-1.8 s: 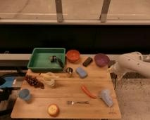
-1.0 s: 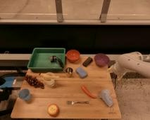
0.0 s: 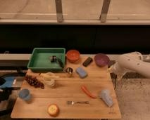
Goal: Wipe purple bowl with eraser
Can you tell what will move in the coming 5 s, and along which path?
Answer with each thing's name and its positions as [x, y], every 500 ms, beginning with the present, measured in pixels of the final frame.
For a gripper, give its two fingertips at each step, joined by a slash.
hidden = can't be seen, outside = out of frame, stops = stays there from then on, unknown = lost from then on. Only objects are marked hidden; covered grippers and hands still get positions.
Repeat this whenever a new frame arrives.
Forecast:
robot's right gripper: [108, 71]/[121, 79] [105, 67]/[117, 75] [99, 60]/[111, 67] [90, 58]/[102, 62] [89, 59]/[101, 62] [88, 59]/[99, 64] [85, 58]/[95, 62] [82, 59]/[92, 62] [81, 59]/[92, 62] [81, 62]/[91, 67] [81, 62]/[91, 68]

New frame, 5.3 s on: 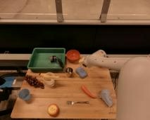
dark eraser: [87, 62] [87, 62] [87, 62] [87, 62] [87, 62] [87, 62] [87, 62] [86, 61] [86, 61] [85, 60] [85, 58]
robot's right gripper: [81, 61]/[91, 67] [82, 59]/[91, 65] [83, 57]/[92, 63] [83, 57]/[93, 63] [82, 58]/[92, 63] [82, 59]/[91, 64] [82, 60]/[91, 65] [84, 62]/[88, 64] [86, 63]/[87, 63] [86, 62]/[87, 62] [86, 59]/[87, 60]

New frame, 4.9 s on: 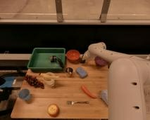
dark eraser: [85, 59] [88, 55] [93, 51] [98, 50] [102, 53] [102, 57] [102, 59] [102, 58] stops
robot's right gripper: [86, 60]/[87, 60] [90, 56]/[91, 57] [95, 53]/[96, 53] [102, 52]/[102, 53] [104, 56]/[105, 57] [104, 60]/[105, 61] [104, 61]/[105, 61] [106, 61]/[107, 62] [107, 61]/[108, 62] [102, 58]/[102, 59] [100, 60]/[101, 61]

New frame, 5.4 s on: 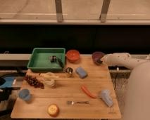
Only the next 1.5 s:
dark eraser: [102, 59] [102, 56] [98, 54] [100, 56]
robot's right gripper: [104, 61]/[105, 61] [104, 58]/[105, 58] [99, 56]/[100, 56] [101, 59]/[101, 59]

